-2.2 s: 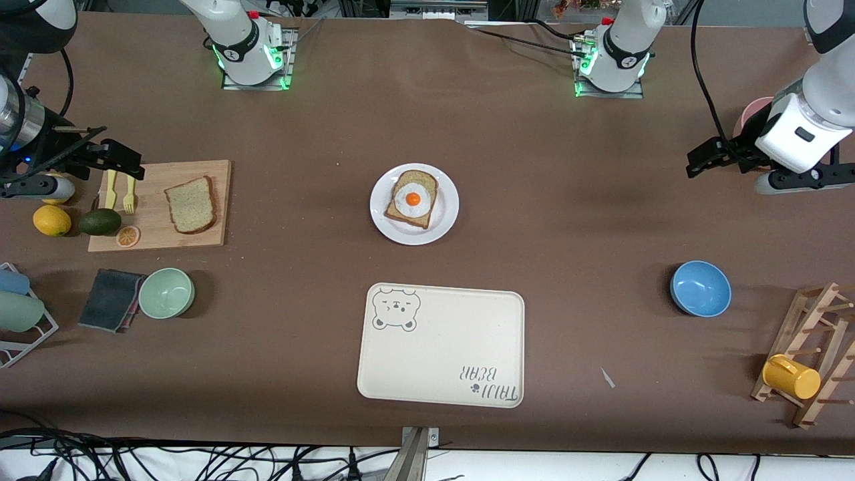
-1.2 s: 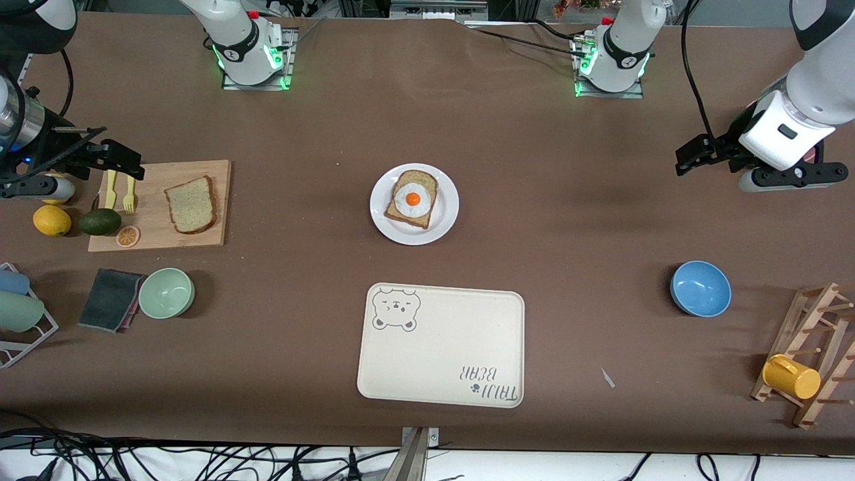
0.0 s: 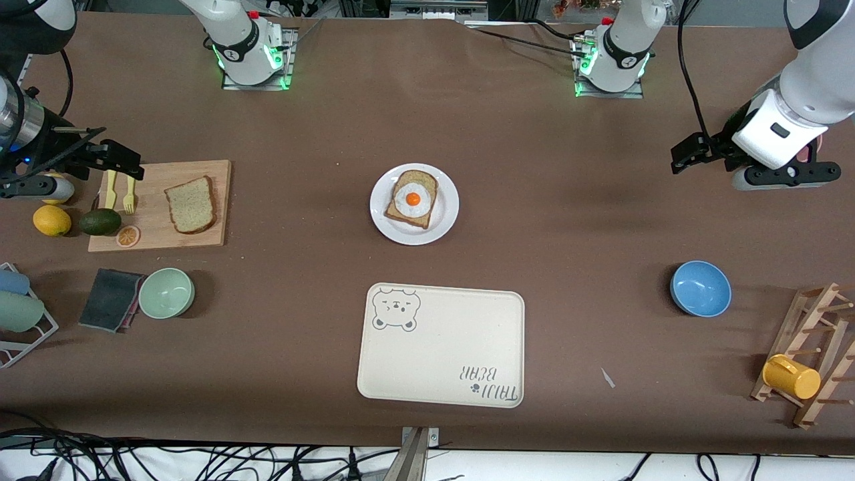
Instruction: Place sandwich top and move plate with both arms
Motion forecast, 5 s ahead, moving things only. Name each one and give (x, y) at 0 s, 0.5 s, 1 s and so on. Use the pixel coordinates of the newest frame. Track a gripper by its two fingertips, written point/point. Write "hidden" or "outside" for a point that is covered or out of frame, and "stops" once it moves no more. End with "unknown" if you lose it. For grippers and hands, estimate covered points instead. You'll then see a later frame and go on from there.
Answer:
plain bread slice: (191, 204) (191, 204) (191, 204) (191, 204) (191, 204) (191, 204) (191, 204) (191, 204) hidden (319, 214) (365, 211)
robot's right gripper: (90, 175)/(140, 175) (91, 176)/(141, 176) (136, 204)/(180, 203) (174, 215)/(212, 213) (188, 204)/(225, 200) (199, 204)/(221, 200) (205, 205)/(216, 204) (207, 207)/(210, 206) (210, 212)/(212, 211) (289, 205)/(291, 205) (385, 192)/(387, 191)

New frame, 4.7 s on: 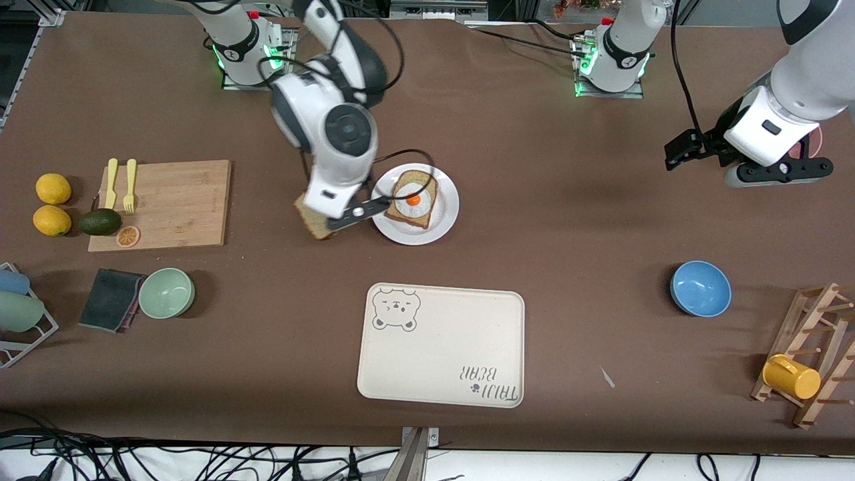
plain bread slice: (319, 214) (391, 210) (405, 208) (411, 208) stops
robot's right gripper: (331, 197)/(333, 196) (405, 194)/(407, 193) (419, 197)/(420, 196) (418, 190)/(431, 181) (362, 198)/(399, 185) (259, 209)/(304, 205) (160, 220)/(209, 220) (98, 192)/(146, 197) (75, 173)/(127, 178) (89, 179)/(140, 184) (89, 179)/(140, 184)

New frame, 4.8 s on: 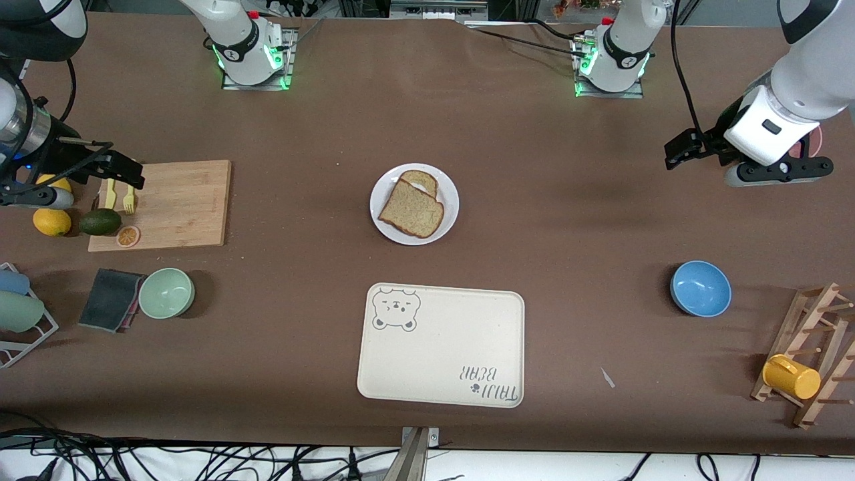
robot's left gripper: (669, 164)/(718, 161) (669, 164)/(718, 161) (669, 164)/(718, 161) (669, 164)/(718, 161) (669, 164)/(718, 161) (668, 164)/(718, 161) (663, 163)/(713, 160) (654, 172)/(701, 170) (609, 198)/(651, 198) (575, 202)/(615, 204) (553, 210)/(590, 212)

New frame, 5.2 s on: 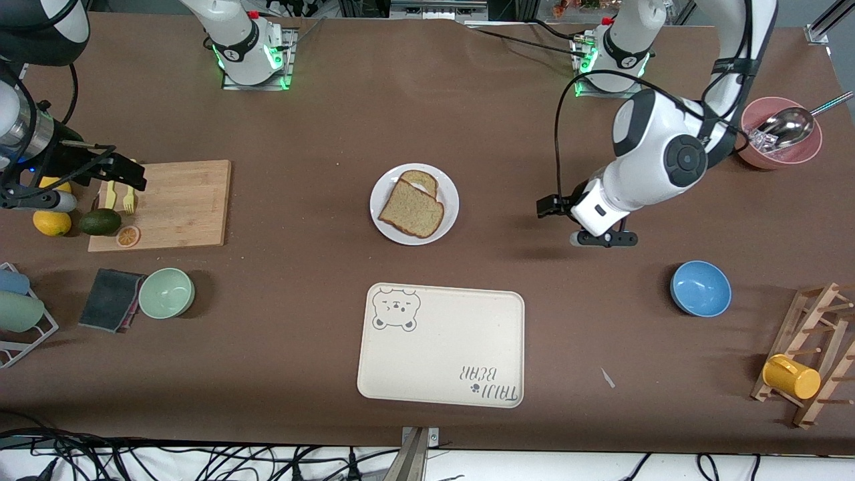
robot's left gripper: (539, 213)/(575, 215) (510, 209)/(542, 211) (483, 201)/(510, 204) (461, 196)/(482, 203) (455, 198)/(469, 204) (450, 197)/(461, 200) (445, 196)/(454, 199) (445, 196)/(451, 198) (445, 197)/(447, 197) (445, 197)/(446, 198) (448, 208)/(449, 208)

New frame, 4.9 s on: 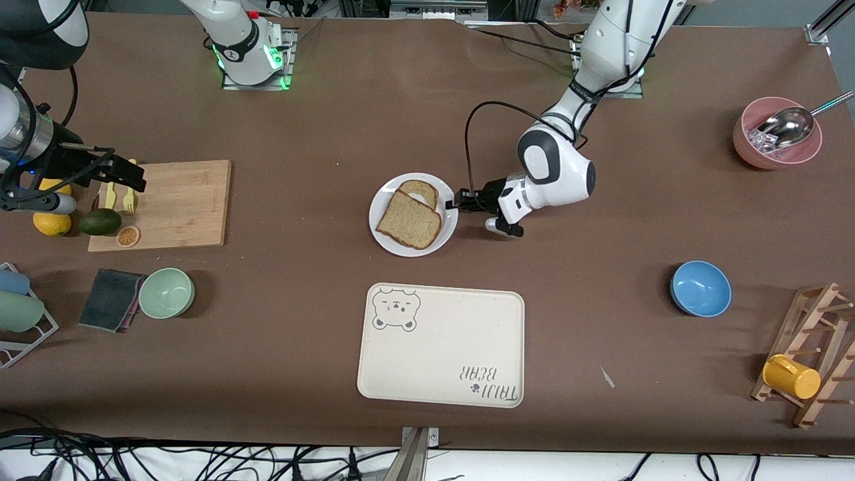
plain bread slice: (409, 220) (419, 255) (429, 290) (435, 330) (443, 343) (451, 347) stops
white plate: (413, 214) (421, 247) (429, 280) (433, 319) (440, 331) (447, 335) stops
bread slice with fried egg: (412, 210) (419, 241) (426, 273) (431, 312) (437, 324) (444, 327) stops
robot's left gripper: (446, 206)/(447, 206) (452, 221)/(452, 222) (463, 261)/(463, 261) (463, 301)/(464, 301) (477, 313)/(478, 313) (477, 312)/(478, 312) (479, 308)/(483, 307) (487, 291)/(493, 291) (524, 253)/(538, 258) (583, 210)/(606, 229) (628, 176)/(661, 202)

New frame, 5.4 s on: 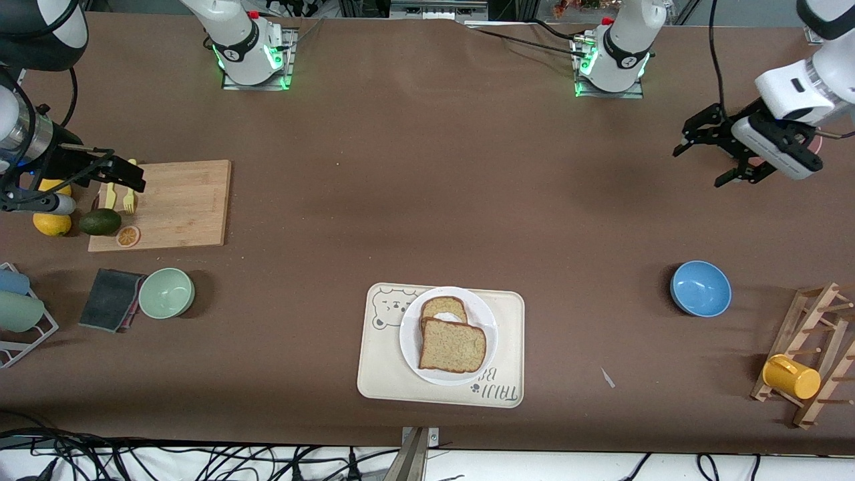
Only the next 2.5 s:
robot's left gripper: (679, 153)/(717, 181) (704, 133)/(751, 158) (692, 150)/(741, 165) (671, 157)/(727, 166) (705, 166)/(759, 169) (693, 166)/(747, 164)

